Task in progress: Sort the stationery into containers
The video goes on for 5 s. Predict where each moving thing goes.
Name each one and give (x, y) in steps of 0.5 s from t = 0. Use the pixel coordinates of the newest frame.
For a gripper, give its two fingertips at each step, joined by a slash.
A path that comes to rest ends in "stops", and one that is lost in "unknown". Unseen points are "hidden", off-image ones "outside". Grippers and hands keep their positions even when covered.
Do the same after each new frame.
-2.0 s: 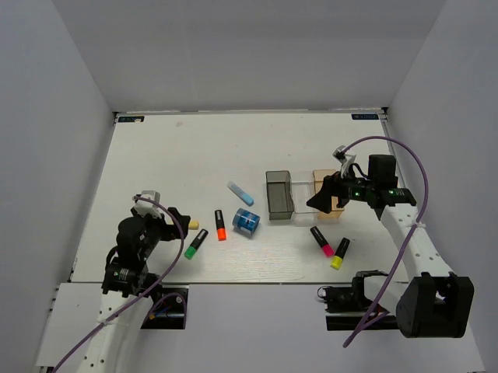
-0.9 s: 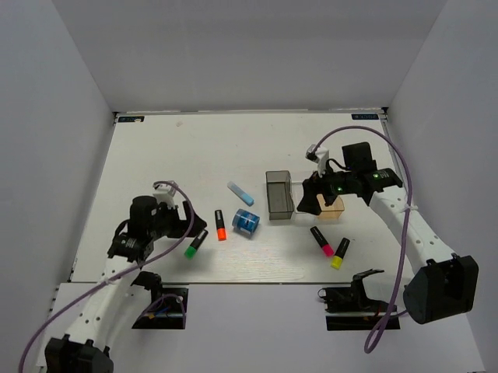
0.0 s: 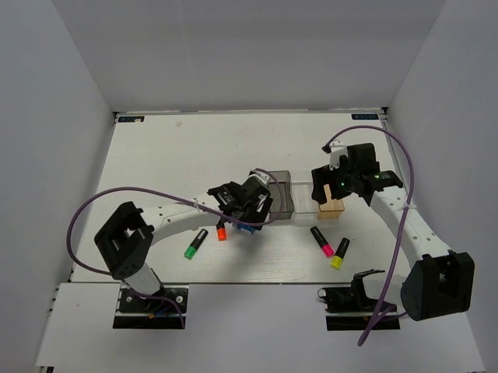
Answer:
blue round jar: (246, 221) (246, 221) (257, 210) (282, 182) (279, 188) (279, 193) stops
robot's left gripper: (235, 211)/(258, 221) (237, 221)/(258, 227) (241, 218)/(261, 226) (277, 160)/(291, 172) (277, 181)/(285, 195) (282, 183)/(286, 201) (279, 180)/(284, 198) (278, 179)/(283, 198) (277, 178)/(284, 197) (225, 176)/(241, 182) (205, 213)/(227, 212)
robot's right gripper: (313, 196)/(334, 188) (314, 195)/(335, 187) (325, 192)/(325, 192) (313, 199)/(328, 192) (315, 198)/(329, 191) (315, 198)/(329, 191) (315, 198)/(330, 190) (317, 198)/(331, 191) (318, 198)/(332, 191) (325, 196)/(326, 195) (318, 202)/(329, 197)

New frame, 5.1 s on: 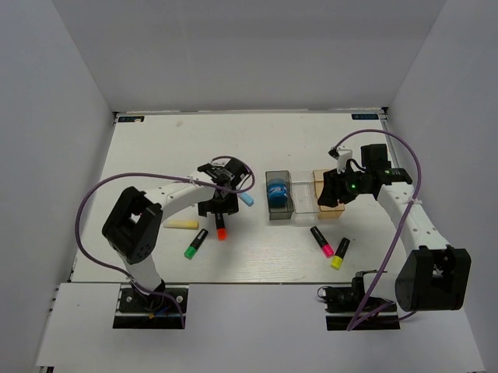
orange highlighter: (220, 225) (220, 225) (231, 219) (270, 193) (297, 191) (302, 196) (301, 202) stops
pink highlighter: (321, 242) (321, 242) (321, 242) (321, 242) (321, 242) (321, 242) (321, 242) (321, 242) (321, 240) (320, 238) (320, 252)
robot's left gripper: (207, 215)/(227, 213) (215, 221)/(226, 218) (224, 222)/(231, 222) (272, 183)/(279, 182) (296, 186)/(303, 184) (300, 186)/(314, 182) (276, 193)/(289, 195) (173, 241)/(198, 242) (169, 244)/(194, 242) stops
robot's right gripper: (318, 202)/(329, 197) (319, 202)/(330, 197) (317, 202)/(334, 194) (320, 200)/(334, 194) (322, 199)/(338, 192) (323, 198)/(340, 192) (323, 237)/(329, 230) (323, 260)/(334, 248) (319, 245)/(328, 235) (317, 239)/(320, 234) (316, 255)/(318, 249)

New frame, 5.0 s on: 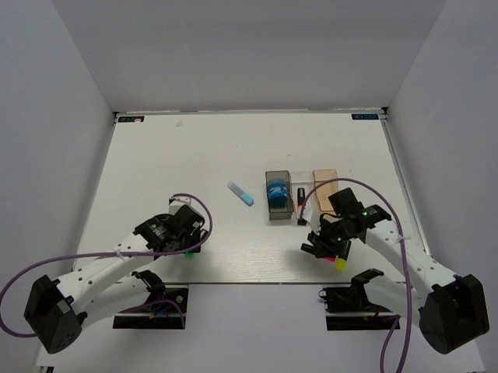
pink highlighter: (320, 253) (310, 212) (308, 193) (303, 194) (297, 195) stops
green highlighter: (196, 244) (194, 239) (194, 239) (195, 238) (197, 237) (236, 217) (283, 192) (307, 189) (308, 197) stops
robot's left gripper: (170, 245)/(193, 245) (179, 244)/(195, 246) (187, 241)/(206, 244) (184, 244)/(204, 248) (193, 238)/(201, 240) (233, 215)/(241, 217) (304, 186)/(311, 186) (305, 184)/(320, 183) (273, 196)/(284, 199) (177, 223)/(200, 224) (173, 230)/(197, 231)
robot's right gripper: (316, 255)/(317, 249) (307, 212)/(310, 207) (305, 193)/(310, 190) (293, 189)/(312, 181) (298, 193)/(317, 183) (330, 199)/(330, 198) (338, 205)/(347, 203) (332, 209)/(354, 205) (324, 227)/(336, 213) (337, 269)/(327, 243) (350, 260)/(337, 238)

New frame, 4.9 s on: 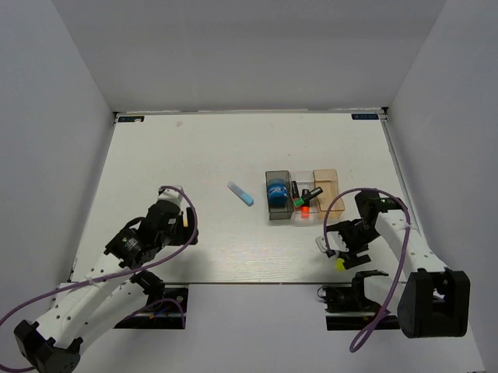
yellow highlighter: (343, 255) (343, 255) (343, 257) (339, 252) (334, 231) (327, 188) (311, 191) (303, 194) stops
robot's left gripper: (173, 230)/(197, 231) (173, 231)/(197, 232) (173, 232)/(196, 233) (173, 233)/(196, 234) (173, 234)/(197, 235) (175, 236)/(198, 236) (177, 235)/(200, 231) (177, 234)/(196, 219) (179, 233)/(192, 214) (179, 233)/(190, 216) (183, 231)/(188, 222)
robot's right gripper: (347, 263)/(335, 241) (349, 261)/(337, 240) (339, 267)/(333, 255) (324, 260)/(322, 254) (321, 223)/(320, 216) (314, 179)/(317, 174) (302, 177)/(306, 176) (297, 175)/(310, 175) (300, 173)/(314, 170) (307, 188)/(322, 183) (313, 192)/(329, 188)

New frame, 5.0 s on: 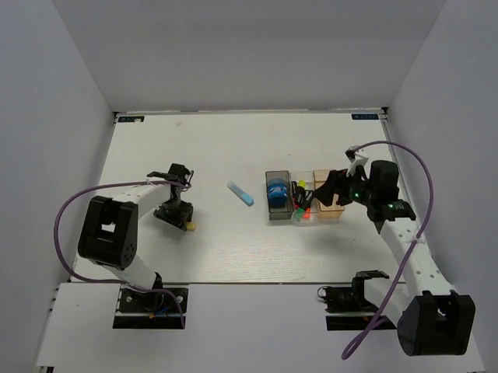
pale yellow eraser stick: (180, 221) (203, 213) (302, 159) (325, 167) (330, 185) (332, 198) stops
robot's left gripper: (184, 229)/(188, 223) (205, 220)/(211, 217) (306, 164)/(312, 163) (329, 174)/(334, 173) (329, 195)/(335, 193) (326, 192)/(326, 192) (246, 178)/(262, 169) (239, 189)/(254, 180) (234, 197)/(249, 189) (238, 200)/(244, 196) (244, 200)/(249, 199)
robot's right gripper: (313, 192)/(329, 188) (332, 188)/(333, 188) (339, 186)/(356, 188) (345, 188)/(362, 192) (347, 188)/(365, 192) (348, 188)/(365, 192) (346, 188)/(365, 193) (347, 188)/(366, 194) (348, 188)/(367, 194) (350, 188)/(368, 194) (352, 191)/(353, 191)

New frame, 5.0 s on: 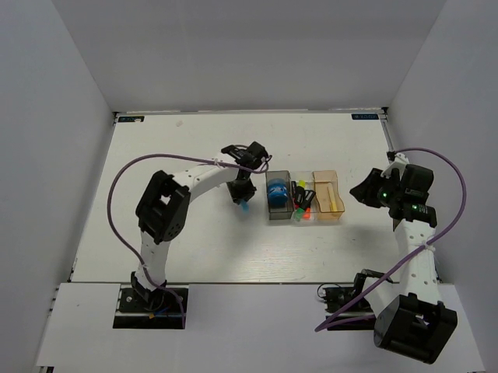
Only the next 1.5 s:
light blue eraser stick: (240, 196) (313, 171) (328, 174) (330, 180)
robot's left gripper: (240, 202)/(245, 200) (316, 175)/(321, 174) (329, 180)/(334, 178) (327, 184)/(327, 183)
robot's right gripper: (352, 190)/(356, 191) (339, 192)/(347, 193) stops

